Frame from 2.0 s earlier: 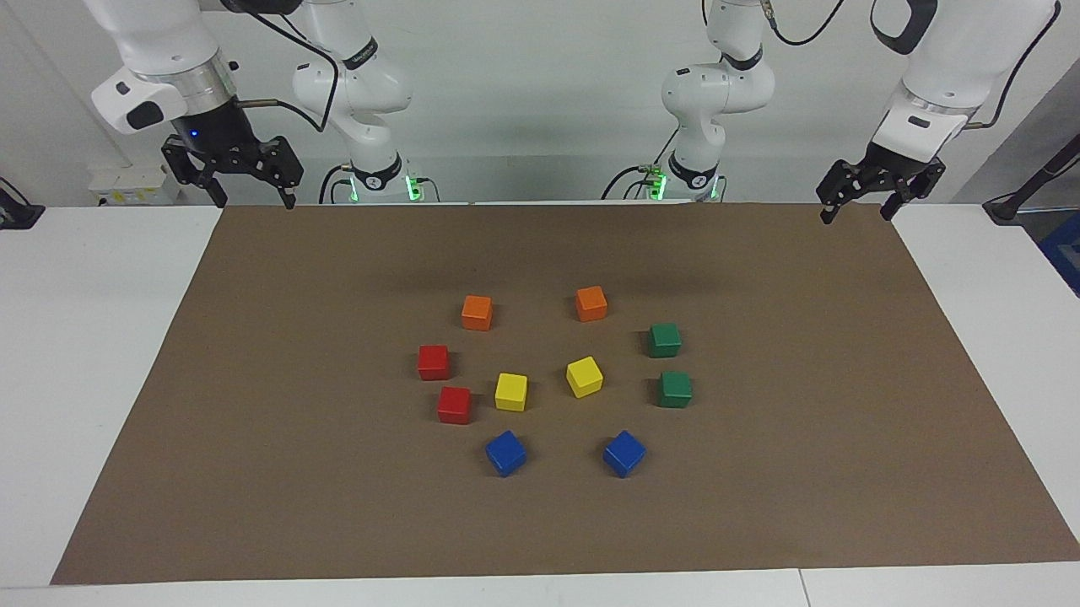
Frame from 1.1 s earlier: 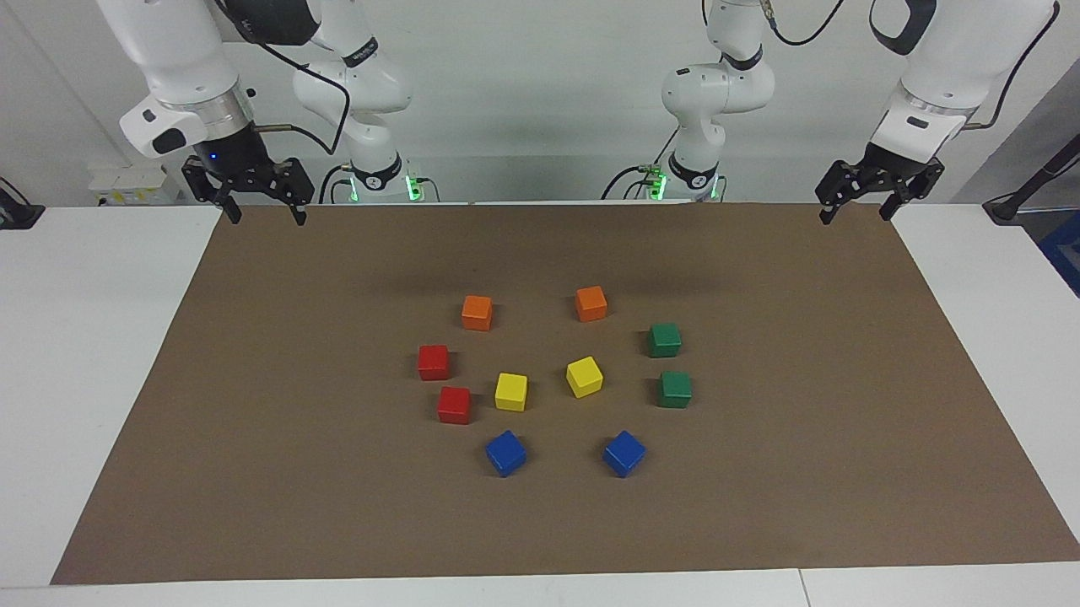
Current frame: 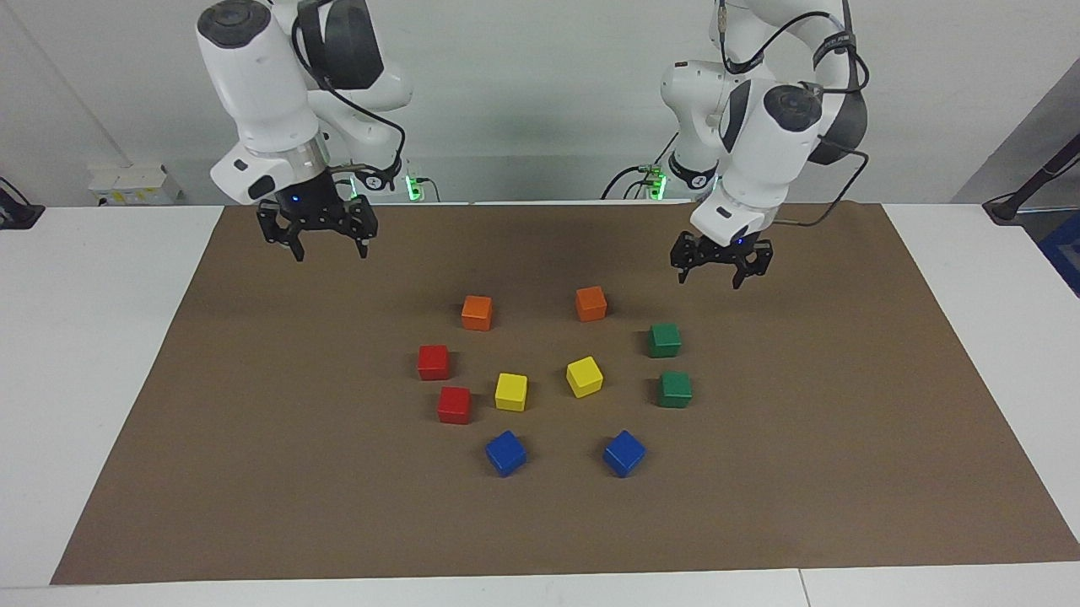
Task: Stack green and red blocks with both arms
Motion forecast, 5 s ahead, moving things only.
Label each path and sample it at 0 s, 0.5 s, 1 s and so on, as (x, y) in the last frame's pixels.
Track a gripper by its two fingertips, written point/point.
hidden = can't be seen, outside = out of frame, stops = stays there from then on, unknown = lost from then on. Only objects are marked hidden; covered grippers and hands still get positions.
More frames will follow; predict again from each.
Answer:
red cube: (434, 363) (434, 363) (434, 363) (434, 363) (434, 363) (434, 363) (431, 363) (391, 354) (304, 354) stops
green cube: (665, 341) (665, 341) (665, 341) (665, 341) (663, 339) (680, 339) (822, 313) (859, 311) (844, 327) stops
robot's left gripper: (673, 297)/(721, 303) (660, 321)/(706, 325) (648, 334)/(692, 337) (639, 345)/(682, 348) (647, 346)/(672, 348) (685, 342)/(712, 341) (811, 319)/(837, 317) (842, 317)/(865, 314) (829, 333)/(853, 331) (826, 336)/(852, 336) (838, 328)/(883, 331)
robot's right gripper: (322, 273)/(378, 271) (365, 318)/(416, 319) (383, 340)/(433, 343) (400, 350)/(448, 353) (403, 358)/(450, 361) (406, 366)/(453, 369) (413, 370)/(449, 371) (377, 361)/(405, 360) (267, 358)/(297, 356) (284, 363)/(313, 361) (289, 365)/(318, 363)

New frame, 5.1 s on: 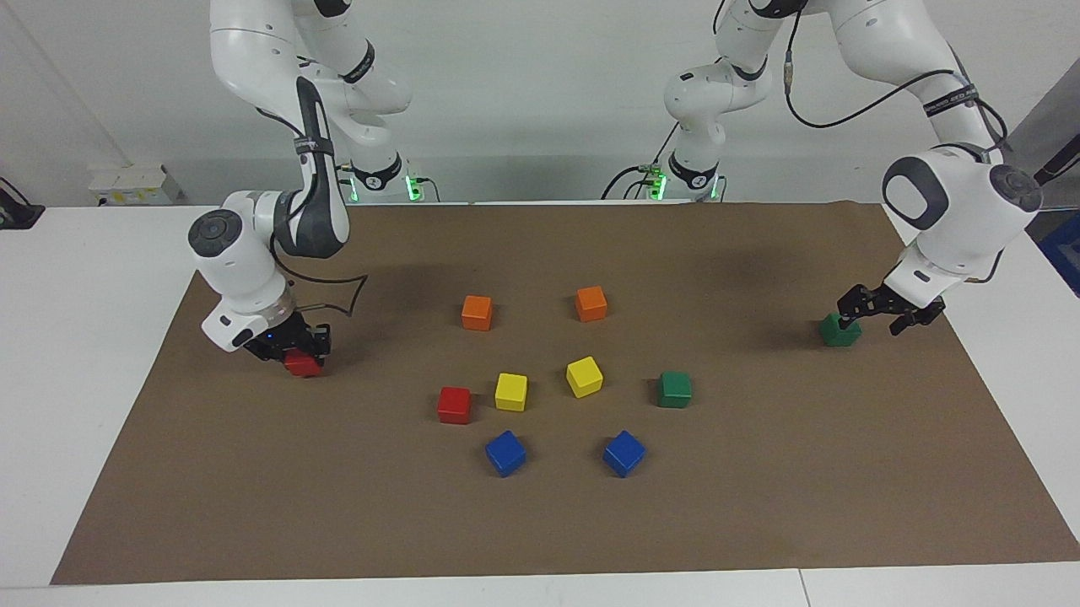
green cube: (675, 390) (675, 390) (675, 390) (675, 390) (675, 390) (676, 390) (696, 385) (778, 356) (865, 322) stops
robot's left gripper: (845, 326)/(893, 331) (768, 338)/(821, 343) (699, 363)/(749, 370) (665, 380)/(714, 389) (658, 390)/(705, 399) (663, 398)/(690, 402) (680, 394)/(708, 396) (810, 342)/(840, 346) (858, 323)/(886, 326) (849, 317)/(876, 319) (849, 322)/(875, 322)
robot's right gripper: (291, 366)/(319, 363) (293, 373)/(320, 370) (287, 372)/(324, 369) (255, 336)/(308, 331) (302, 332)/(359, 331) (394, 361)/(444, 365) (411, 393)/(464, 399) (421, 407)/(471, 414) (435, 411)/(483, 417) (432, 408)/(479, 414) (432, 406)/(460, 410)

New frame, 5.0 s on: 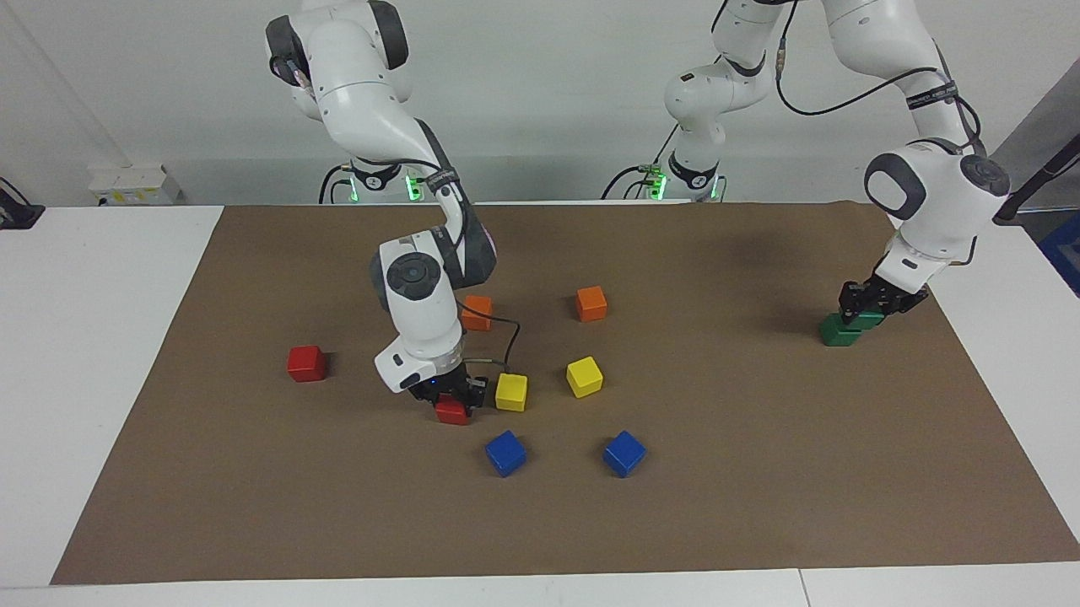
red cube: (452, 406) (384, 357) (293, 343) (283, 345) (283, 346) (287, 351) (291, 351) stops
robot's left gripper: (849, 323)/(875, 322) (846, 326)/(871, 325) (845, 327)/(870, 326) (838, 325)/(883, 324) (872, 304)/(924, 303) (877, 265)/(931, 260) (860, 217)/(914, 213) (855, 197)/(910, 193) stops
robot's right gripper: (430, 404)/(458, 408) (342, 349)/(375, 350) (275, 347)/(306, 345) (270, 350)/(301, 348) (274, 352)/(304, 350) (278, 358)/(307, 356) (280, 357)/(310, 355) (283, 358)/(312, 356) (284, 358)/(313, 356) (284, 358)/(313, 356) (271, 356)/(320, 352)

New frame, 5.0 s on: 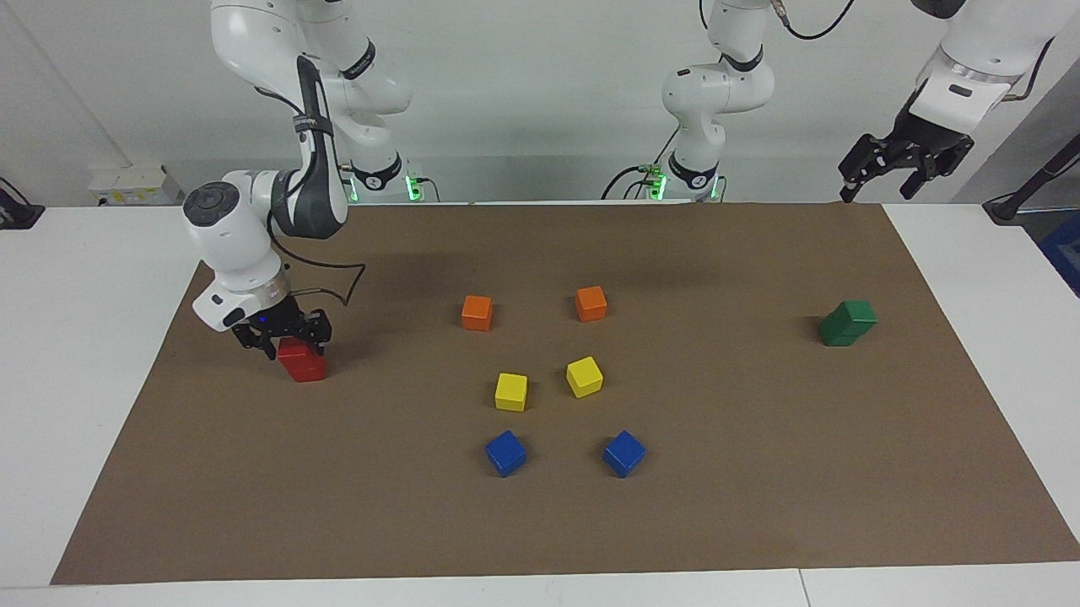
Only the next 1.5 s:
robot's right gripper: (270, 356)/(320, 352) (252, 328)/(306, 323) (231, 236)/(292, 232) (228, 231)/(290, 227)

